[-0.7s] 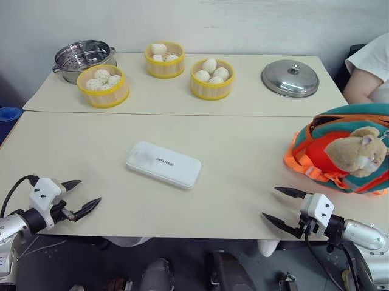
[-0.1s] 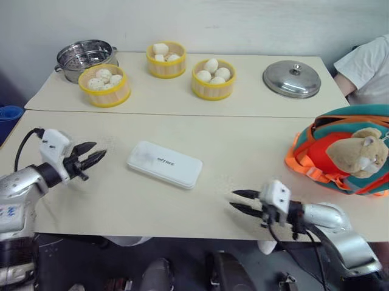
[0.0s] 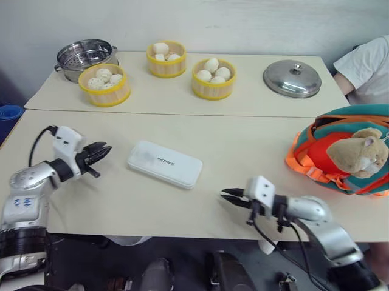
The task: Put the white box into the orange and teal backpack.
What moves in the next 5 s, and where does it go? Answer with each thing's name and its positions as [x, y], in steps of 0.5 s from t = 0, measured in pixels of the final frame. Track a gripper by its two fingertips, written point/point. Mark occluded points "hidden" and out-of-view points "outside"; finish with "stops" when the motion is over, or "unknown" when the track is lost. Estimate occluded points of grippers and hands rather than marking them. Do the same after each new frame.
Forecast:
white box: [164, 164] [172, 169] [180, 174] [185, 176] [185, 176] [181, 173] [196, 187] [199, 189] [183, 176] [167, 162] [143, 140]
orange and teal backpack: [348, 149] [348, 149] [348, 149] [348, 149] [348, 149] [348, 149] [348, 149] [344, 148] [334, 145] [324, 141] [275, 146]
plush hamster zipper charm: [357, 152] [357, 152] [357, 152] [357, 152] [357, 152] [357, 152] [357, 152] [344, 146] [309, 129] [275, 113] [226, 131]
left gripper: [112, 147]/[107, 143] [124, 161]/[119, 158] [136, 176]/[132, 172] [145, 179]/[139, 180] [154, 168]/[145, 177] [174, 167]/[168, 175] [184, 186]/[180, 186] [185, 193]/[182, 189] [172, 180]/[168, 177] [158, 167]/[155, 166] [134, 147]/[131, 146]
right gripper: [220, 195]/[221, 190] [222, 191]/[223, 188] [224, 188]/[225, 186] [224, 183]/[225, 182] [221, 177]/[221, 175] [218, 175]/[218, 174] [264, 206]/[277, 194] [284, 212]/[303, 197] [267, 182]/[280, 173] [249, 152]/[257, 149] [226, 170]/[231, 167]

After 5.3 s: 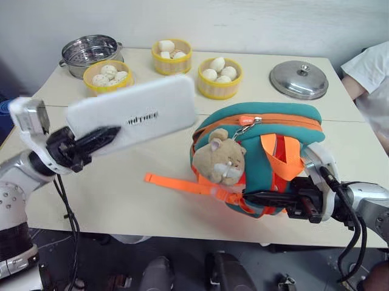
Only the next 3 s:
white box: [132, 115] [178, 124] [244, 130] hidden hidden hidden hidden
orange and teal backpack: [258, 157] [260, 157] [261, 149] [257, 142] [257, 142] [255, 142] [252, 142]
plush hamster zipper charm: [219, 159] [222, 159] [219, 148] [219, 147] [222, 149] [213, 151] [182, 156]
left gripper: [121, 127]/[117, 126] [162, 135]/[157, 129] [230, 136]/[228, 127] [201, 138]/[200, 113] [213, 162]/[214, 132] [209, 164]/[209, 144] [179, 164]/[177, 152]
right gripper: [242, 196]/[246, 192] [239, 192]/[243, 189] [235, 186]/[239, 182] [238, 173]/[243, 170] [235, 172]/[240, 169] [235, 170]/[240, 167] [237, 168]/[242, 166]

